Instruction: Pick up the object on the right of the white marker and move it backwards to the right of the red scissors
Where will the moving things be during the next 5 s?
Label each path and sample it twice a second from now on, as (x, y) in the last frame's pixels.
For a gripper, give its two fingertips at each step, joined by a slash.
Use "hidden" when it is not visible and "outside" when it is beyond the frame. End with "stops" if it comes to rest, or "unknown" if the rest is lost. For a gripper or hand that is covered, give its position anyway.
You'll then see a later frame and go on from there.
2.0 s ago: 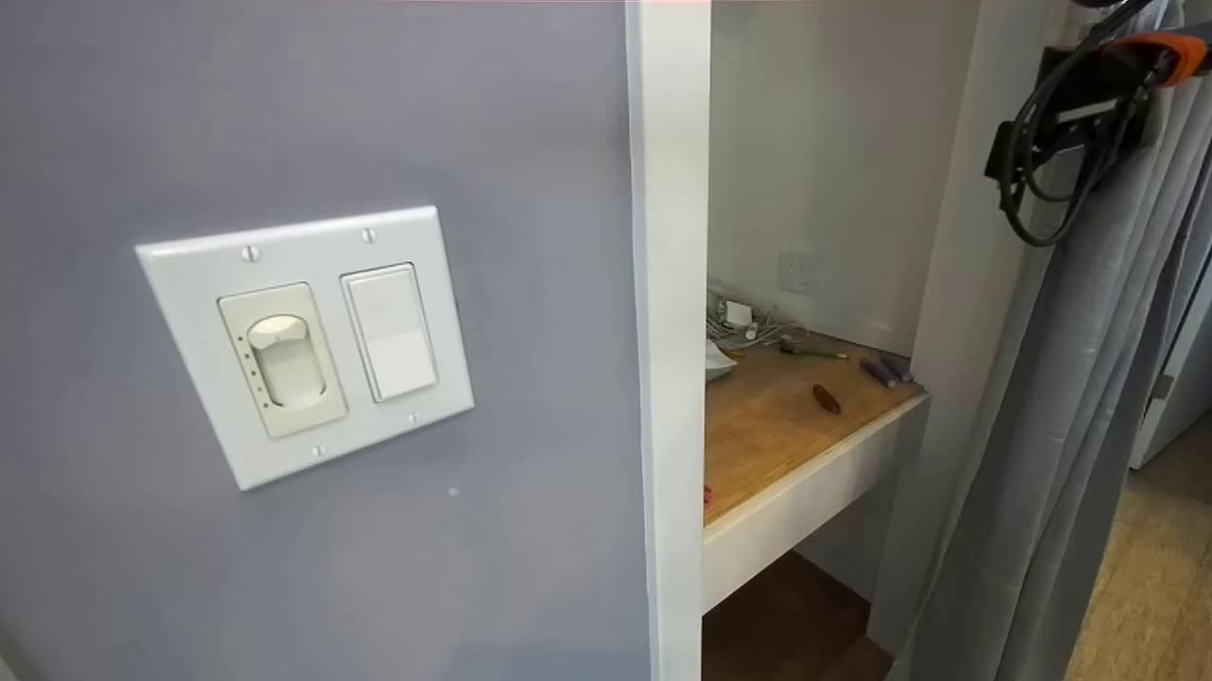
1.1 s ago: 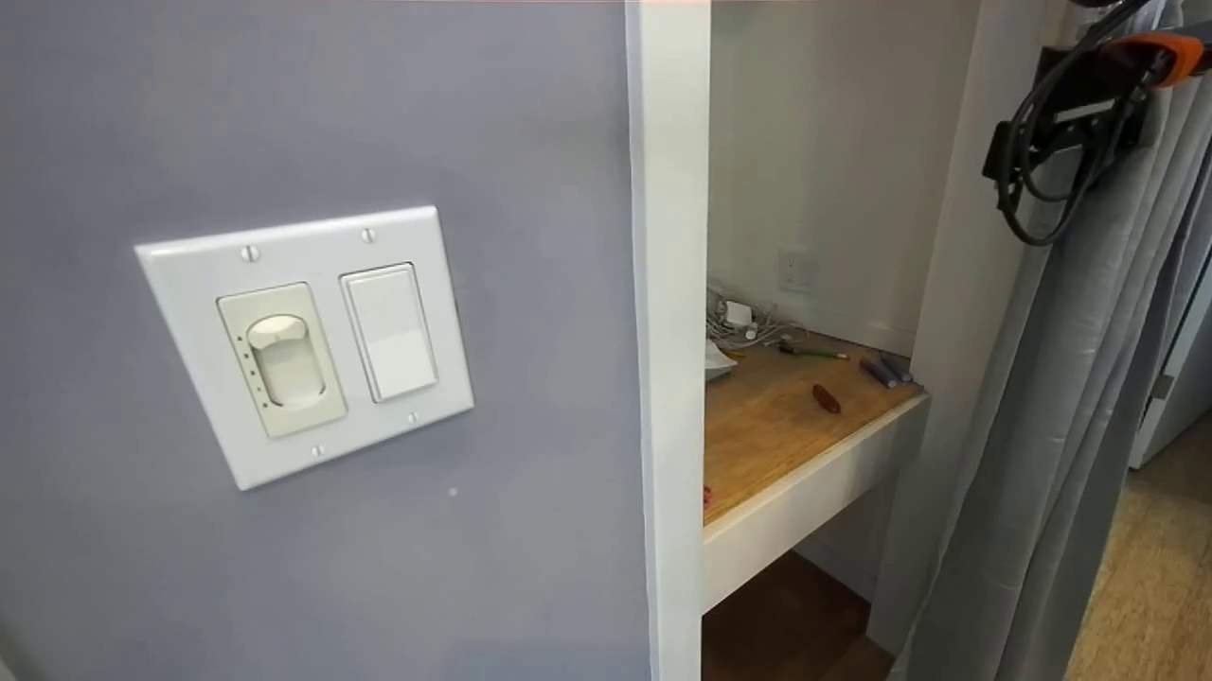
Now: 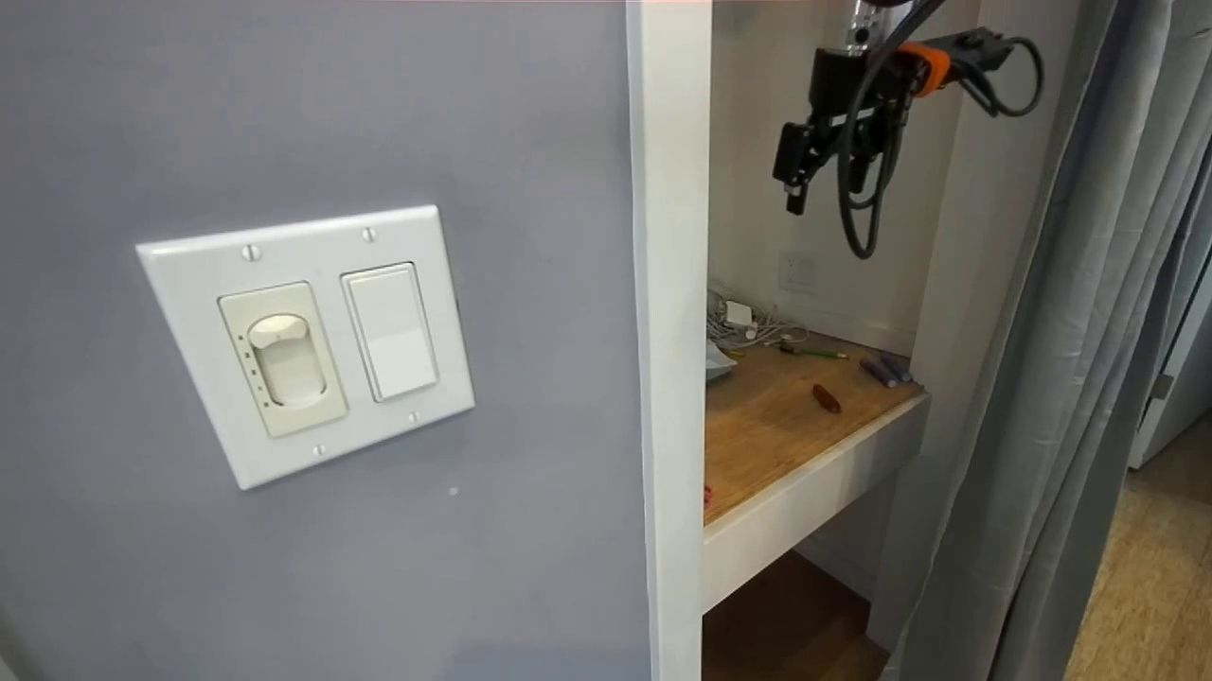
gripper: (855, 189)/(801, 209) (766, 214)/(726, 231) (752, 232)/(714, 247) (751, 233)/(712, 248) (710, 278)/(681, 293) (696, 316)/(673, 331) (688, 339)/(666, 355) (684, 351)/(663, 368) (679, 360)/(657, 378) (675, 368)/(653, 386) (672, 370)/(649, 389)

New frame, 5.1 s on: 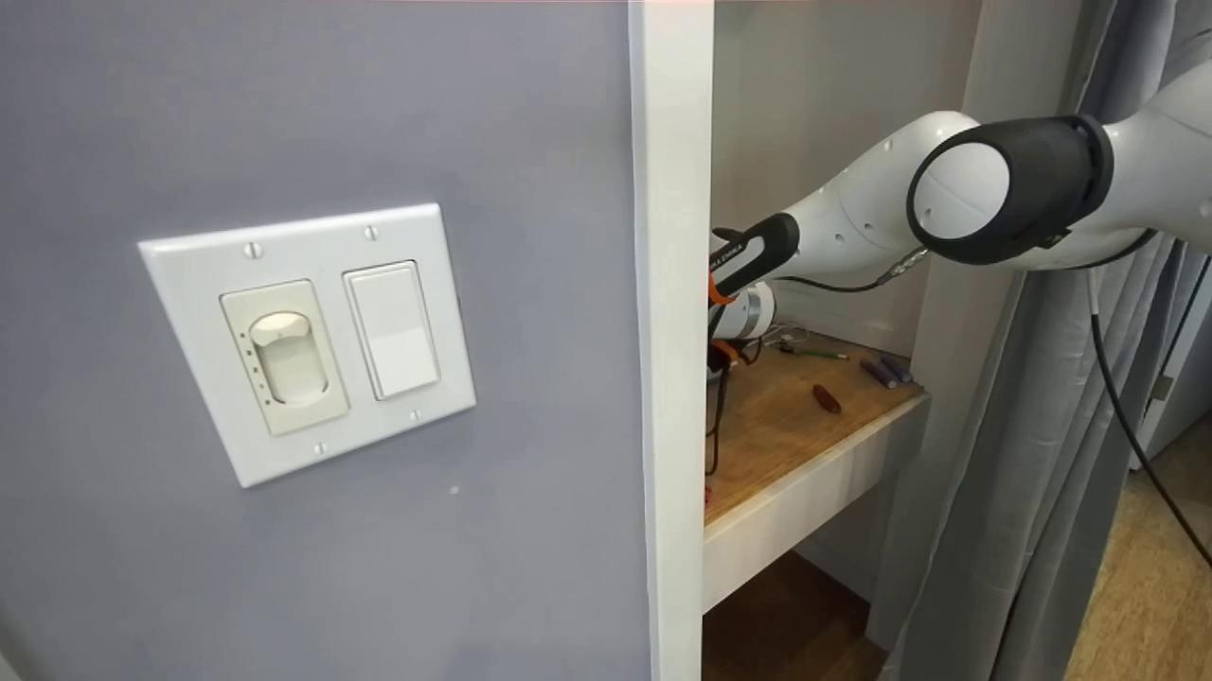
small dark object: hidden hidden hidden hidden hidden (715, 384) (723, 386) (717, 413) (710, 441) (706, 448) hidden
gripper: (671, 372)/(649, 391) (668, 377)/(651, 392) (666, 373)/(652, 384) (673, 358)/(661, 369) (698, 368)/(684, 376) (711, 377)/(693, 382) (721, 377)/(702, 381) (711, 400)/(692, 404) (706, 435)/(686, 439) (697, 444)/(678, 448) (688, 456)/(668, 459)

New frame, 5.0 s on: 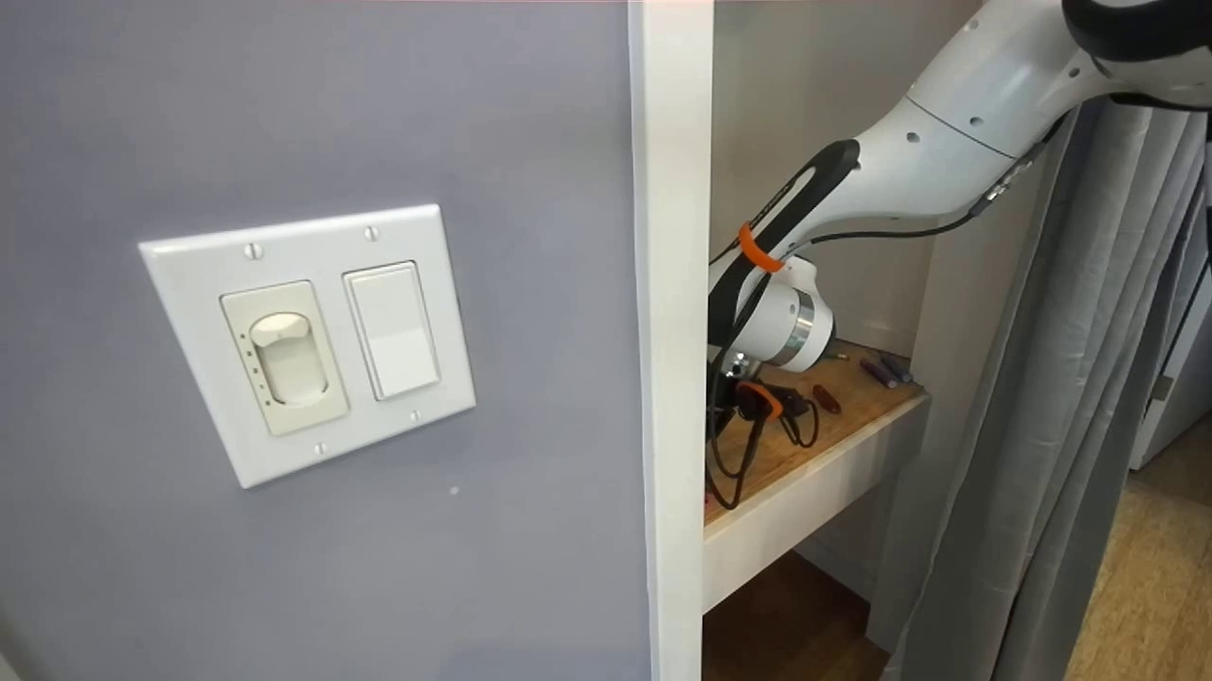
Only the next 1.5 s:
gripper: (688, 456)/(668, 459) (689, 453)/(663, 458) (688, 436)/(654, 443) (672, 406)/(638, 412)

